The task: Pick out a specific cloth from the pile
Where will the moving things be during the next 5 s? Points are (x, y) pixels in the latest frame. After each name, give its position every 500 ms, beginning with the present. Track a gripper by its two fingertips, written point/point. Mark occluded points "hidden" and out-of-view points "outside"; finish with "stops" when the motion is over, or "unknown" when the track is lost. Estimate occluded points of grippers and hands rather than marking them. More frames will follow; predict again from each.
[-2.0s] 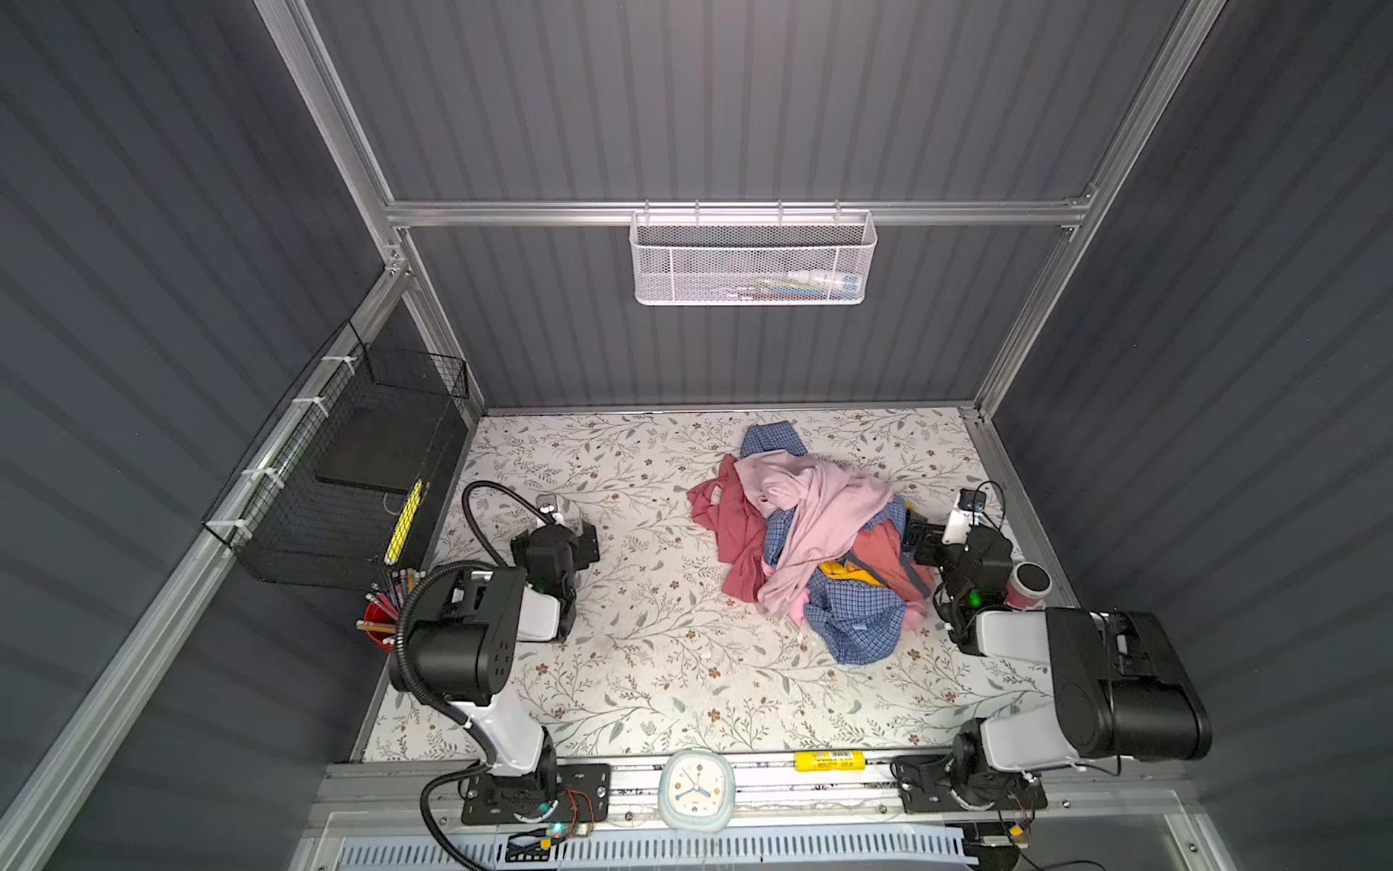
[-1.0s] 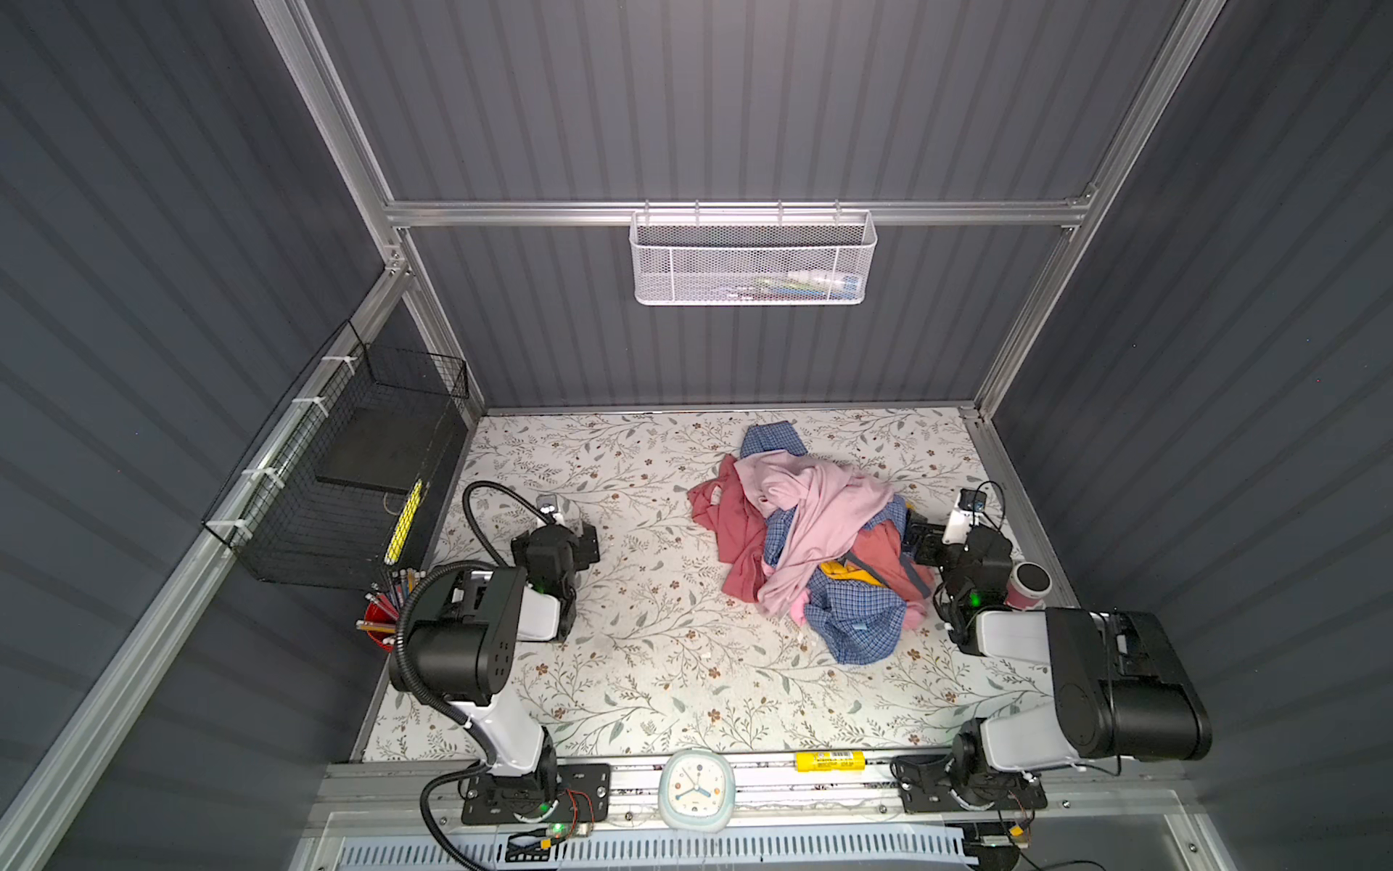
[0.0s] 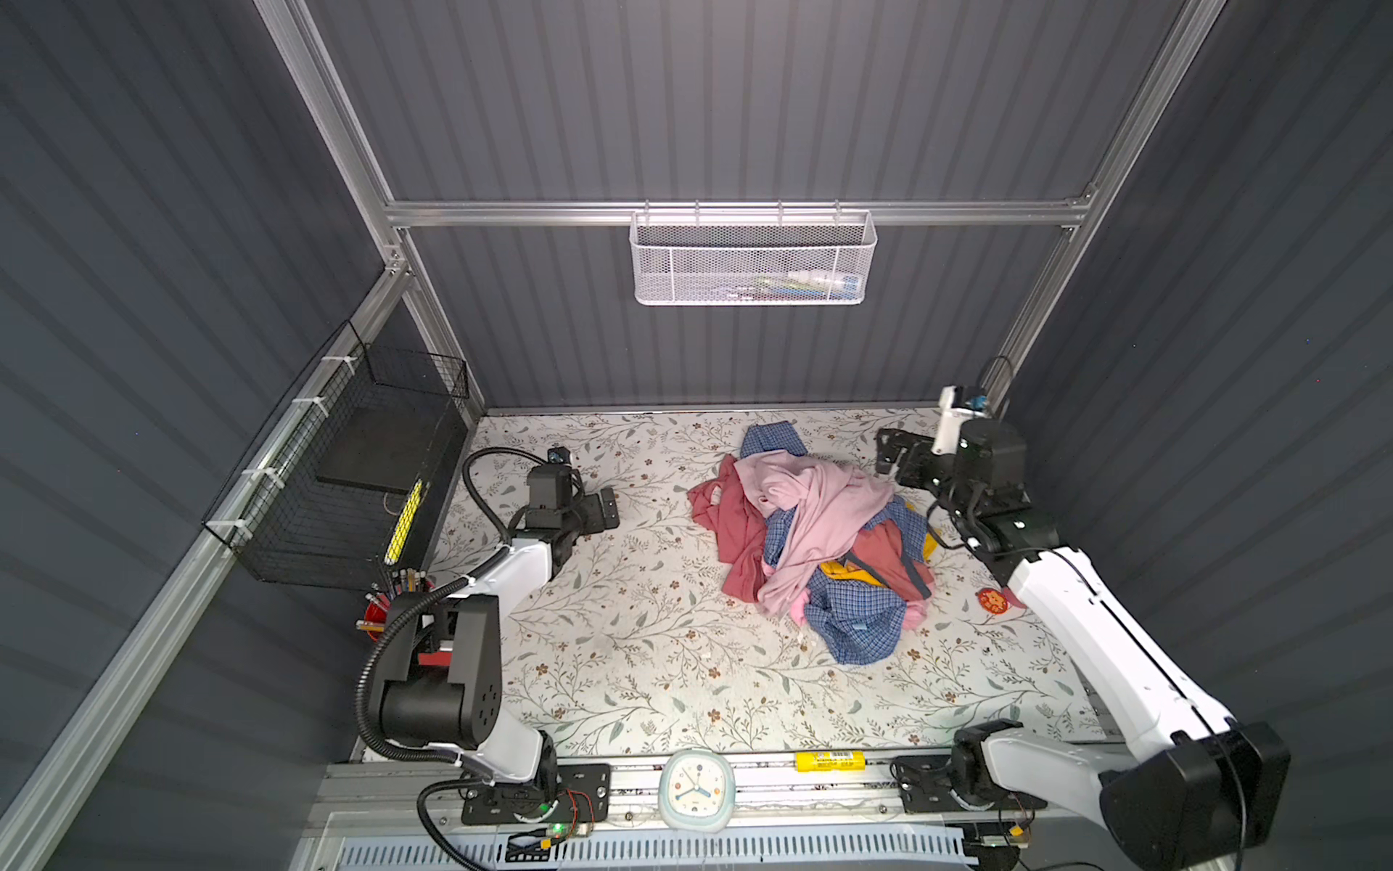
dusty red cloth: (731, 523) (731, 523) (731, 523) (734, 527) (734, 527) (720, 510) (730, 515) (780, 489) (820, 547) (819, 564) (823, 564)
left gripper: (618, 523)/(612, 490) (614, 529)/(607, 496) (609, 536)/(601, 501) (607, 536)/(601, 501) (607, 537)/(601, 503) (607, 538)/(601, 503) (608, 538)/(601, 503) (609, 538)/(603, 503) (632, 537)/(631, 503) (694, 535)/(709, 506) (757, 552)/(781, 531)
right gripper: (879, 431)/(877, 468) (712, 494)/(729, 518) (699, 547)/(725, 571) (705, 557)/(731, 577) (711, 552)/(735, 570) (731, 505)/(747, 523) (763, 471)/(774, 495) (833, 440)/(836, 476) (871, 508)/(863, 539) (864, 525)/(857, 556) (865, 505)/(855, 541)

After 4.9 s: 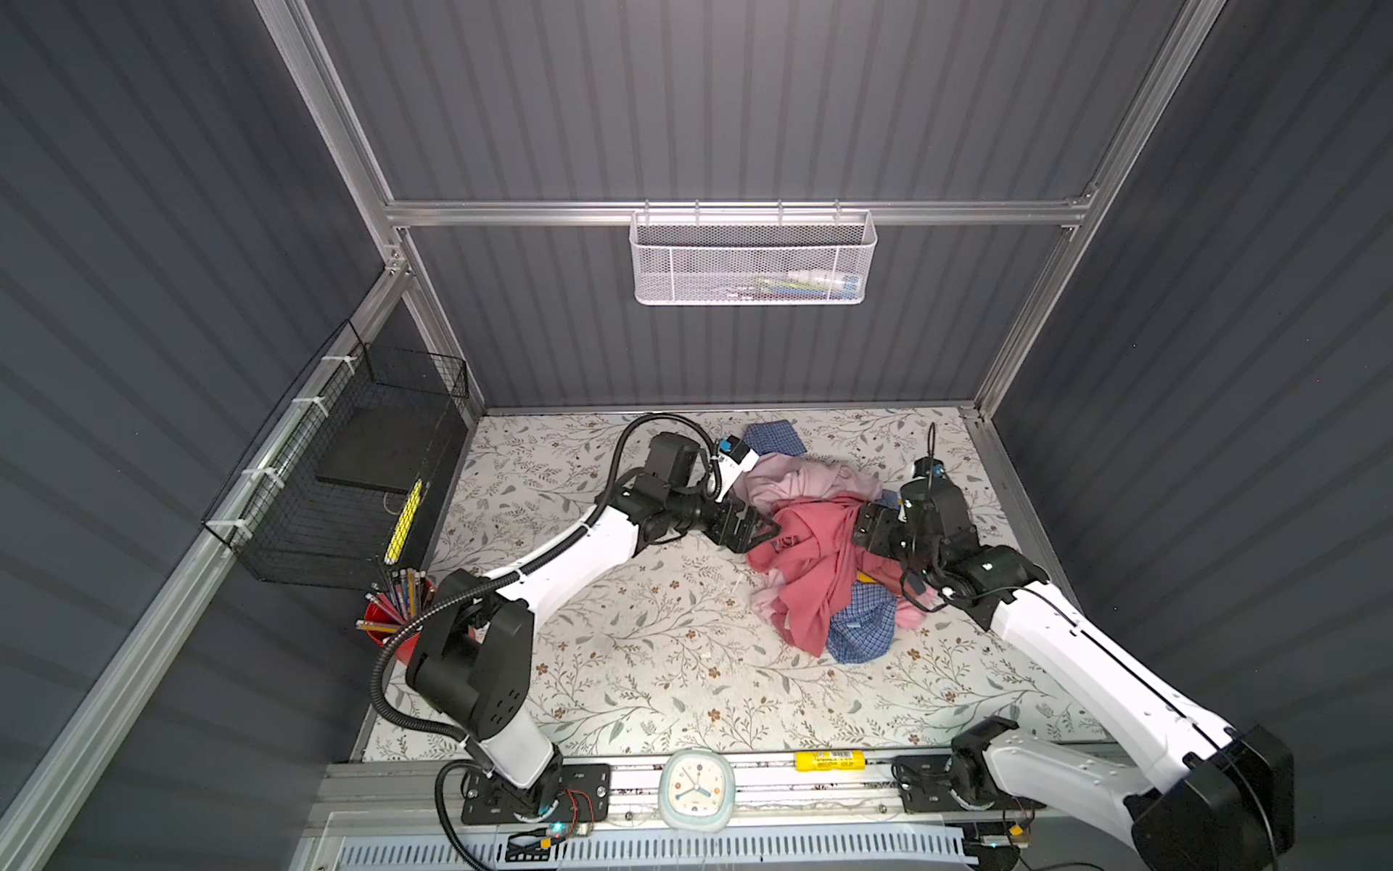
dusty red cloth: (823, 564) (826, 564) (829, 564) (834, 564) (830, 562) (778, 518) (692, 446) (628, 443) (593, 470) (610, 490) (613, 491)
left gripper: (753, 551)/(777, 529) (771, 558)/(799, 540) (777, 566)/(805, 553) (779, 577)/(808, 564) (775, 560)/(800, 542) (740, 503)/(759, 481) (686, 420)/(696, 392) (608, 391)/(613, 366) (585, 421)/(592, 401) (619, 463)/(625, 443) (611, 473)/(615, 452)
right gripper: (862, 507)/(853, 542) (876, 496)/(864, 535) (895, 501)/(881, 536) (888, 496)/(877, 531) (885, 493)/(876, 530) (881, 491)/(874, 528) (876, 490)/(873, 525) stops

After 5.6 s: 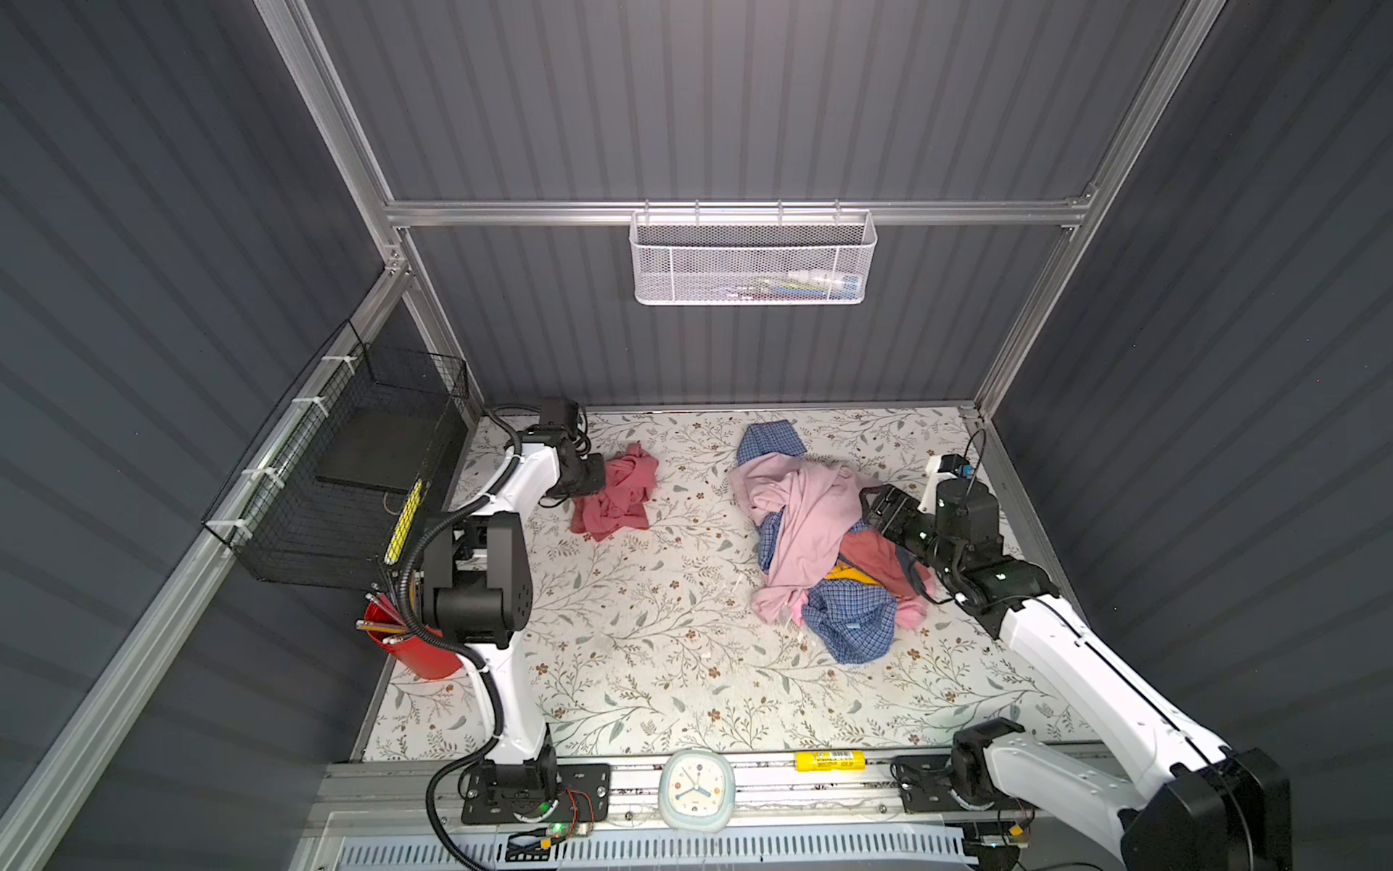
dusty red cloth: (616, 492) (618, 494) (618, 494) (617, 495) (615, 495) (609, 487) (592, 476) stops
left gripper: (601, 486)/(603, 462) (603, 513)/(605, 487) (601, 501)/(603, 469) (626, 504)/(629, 473) (644, 508)/(649, 480) (624, 496)/(631, 473) (608, 489)/(617, 466) (620, 494)/(627, 464) (612, 499)/(614, 466) (601, 551)/(599, 516) (596, 566)/(592, 532)
right gripper: (864, 488)/(864, 520) (862, 488)/(862, 520) (862, 486)/(862, 519) (860, 487)/(861, 519) (858, 487)/(860, 520) (860, 486)/(862, 520) (862, 486)/(862, 521) (864, 488)/(864, 523) (899, 505)/(892, 538) (916, 544)/(912, 575) (913, 538)/(909, 568)

